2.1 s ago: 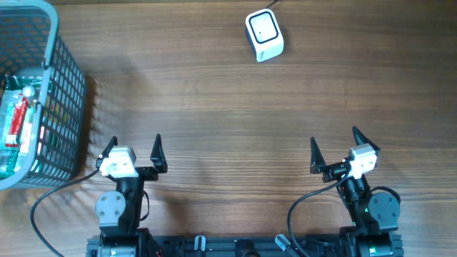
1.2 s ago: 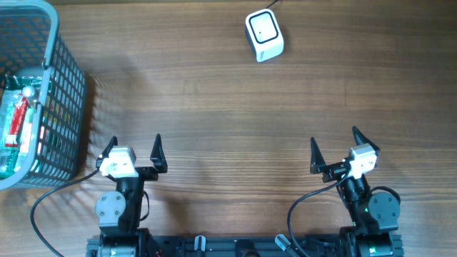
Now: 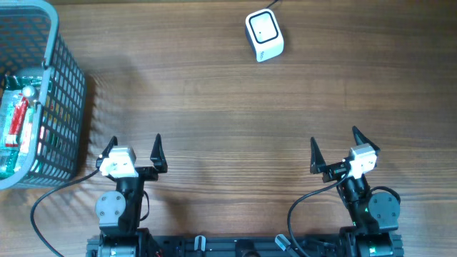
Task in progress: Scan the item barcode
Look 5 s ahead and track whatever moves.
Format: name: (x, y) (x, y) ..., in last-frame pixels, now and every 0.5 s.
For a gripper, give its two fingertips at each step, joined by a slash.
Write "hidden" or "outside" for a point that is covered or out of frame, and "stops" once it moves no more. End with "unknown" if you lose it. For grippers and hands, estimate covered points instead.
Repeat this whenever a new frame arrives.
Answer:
robot's left gripper: (118, 137)/(155, 135) (118, 137)/(155, 135) (118, 137)/(155, 135) (118, 137)/(155, 135) (118, 137)/(155, 135) (118, 137)/(155, 135) (118, 137)/(155, 135) (118, 137)/(155, 135) (116, 137)/(154, 135) (116, 132)/(155, 132) (85, 98)/(136, 98)

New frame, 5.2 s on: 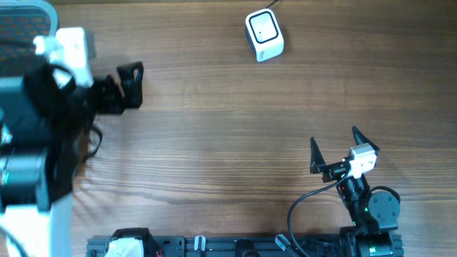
robot's left gripper: (91, 64)/(139, 64) outside/(49, 39) outside/(13, 76) (4, 99)/(38, 82) (19, 104)/(46, 90) (25, 100)/(43, 91) (27, 96)/(41, 90) (22, 91)/(36, 85) (32, 97)/(44, 91) (19, 86)/(31, 81) (8, 92)/(36, 80)

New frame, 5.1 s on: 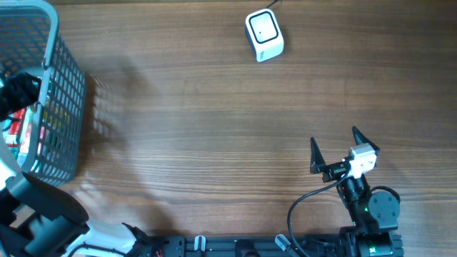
yellow bottle with silver cap: (43, 108) (43, 109) (41, 106) hidden (94, 32) (192, 79) (224, 92) (251, 103) (258, 106) stops
robot's left gripper: (13, 96)/(41, 83) (37, 104)/(50, 97) (22, 90)/(33, 86) outside (68, 18)/(85, 18) (184, 57)/(194, 58) (239, 82)/(248, 83) (254, 93)/(265, 95) (250, 91)/(284, 98) (156, 30)/(199, 25) outside/(35, 56)

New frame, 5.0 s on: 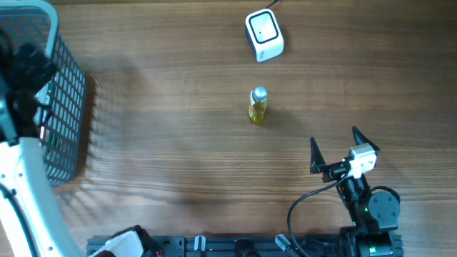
pink and white packet: (31, 134) (34, 134) (36, 133) (39, 133) (41, 133) hidden hidden hidden hidden (79, 58) hidden
small jar with green lid: (51, 141) (53, 141) (54, 140) (55, 140) (56, 140) hidden hidden hidden hidden (93, 60) (204, 89)
robot's left gripper: outside/(29, 60) outside/(5, 102) (17, 156)/(34, 120) (29, 157)/(45, 121) (31, 157)/(48, 121) (44, 160)/(60, 127) (50, 155)/(62, 128) (52, 143)/(57, 132) outside (90, 71)/(101, 60) (192, 84)/(205, 77)

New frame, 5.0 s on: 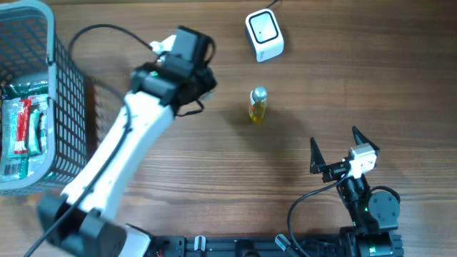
small jar with green lid: (204, 89) (223, 94) (222, 97) (219, 100) stops
robot's left gripper: (192, 84)/(205, 77) (214, 87)/(226, 81) (217, 91)/(230, 85) (213, 100)/(229, 92) (202, 99)/(232, 83) (95, 40)/(135, 17) outside outside/(15, 97) outside/(33, 116) (15, 129)/(50, 123) (16, 129)/(51, 124)

